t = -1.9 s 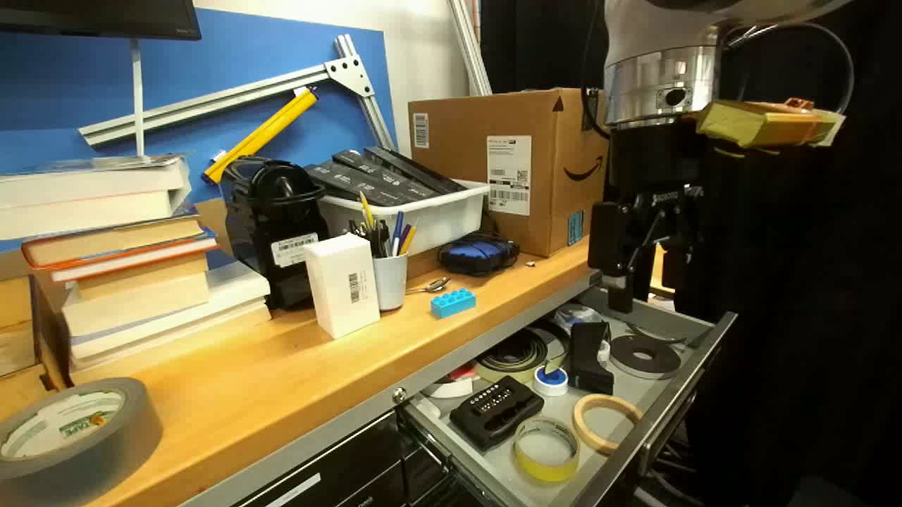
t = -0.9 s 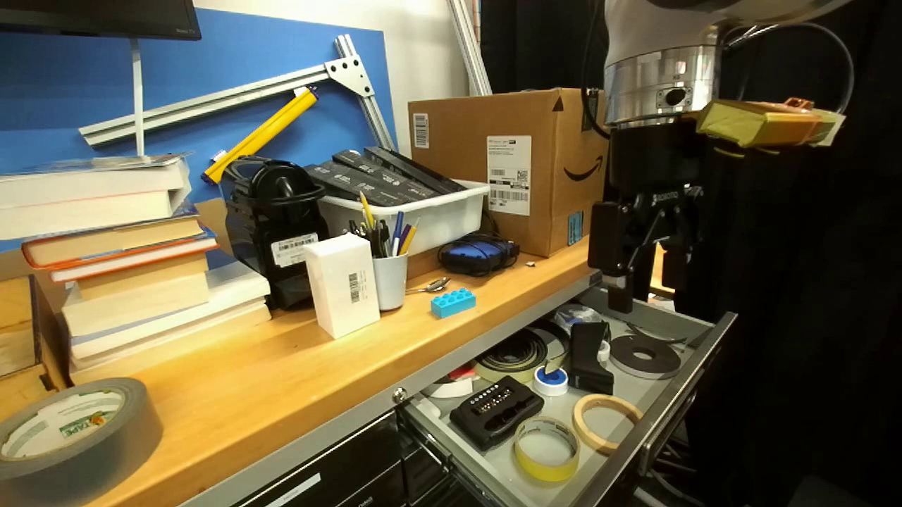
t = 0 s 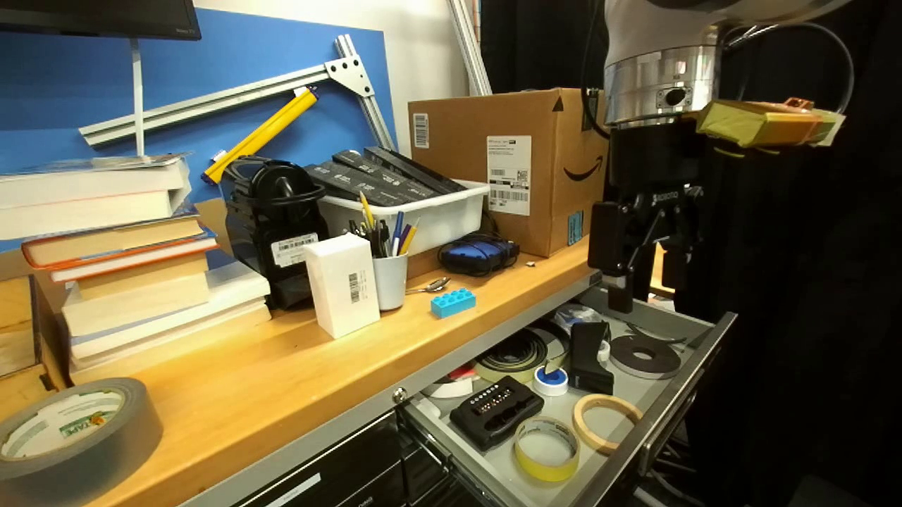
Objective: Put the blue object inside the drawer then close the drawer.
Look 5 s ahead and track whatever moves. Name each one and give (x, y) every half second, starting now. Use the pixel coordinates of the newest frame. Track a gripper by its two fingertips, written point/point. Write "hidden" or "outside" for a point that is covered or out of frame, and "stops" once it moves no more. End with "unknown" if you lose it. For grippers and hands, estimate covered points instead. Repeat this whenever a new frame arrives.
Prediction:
gripper: (673, 287)/(624, 309) (663, 284)/(614, 306) (641, 283)/(591, 303) (641, 283)/(590, 303) (641, 283)/(590, 303) (643, 289)/(593, 309) (654, 304)/(608, 328) (629, 306)/(583, 330) (532, 306)/(487, 334) (478, 284)/(433, 312) (482, 280)/(438, 303)

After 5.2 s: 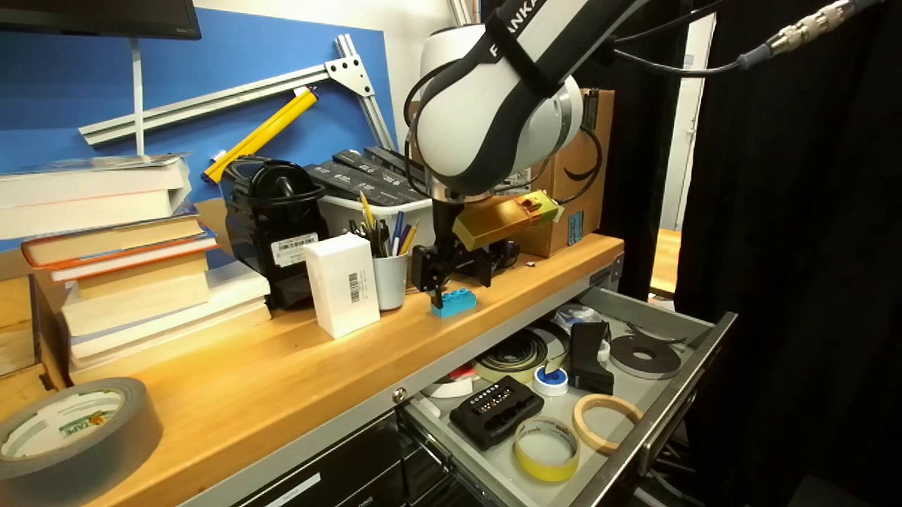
blue toy brick: (452, 303) (456, 304) (463, 305) (470, 310) (496, 340) (538, 391) (579, 442) (583, 452) (560, 436) (537, 419) hidden
grey metal drawer: (572, 393) (572, 393) (572, 393) (572, 393) (572, 393) (572, 393) (572, 393) (560, 390) (540, 385) (520, 381) (497, 374)
gripper: (484, 285)/(440, 306) (480, 293)/(435, 312) (479, 303)/(434, 319) (467, 306)/(446, 313) (509, 311)/(490, 317) (610, 331)/(591, 339) (656, 343)/(613, 366) (738, 370)/(695, 399) (728, 419)/(683, 448) (658, 396)/(609, 416) (599, 363)/(550, 381)

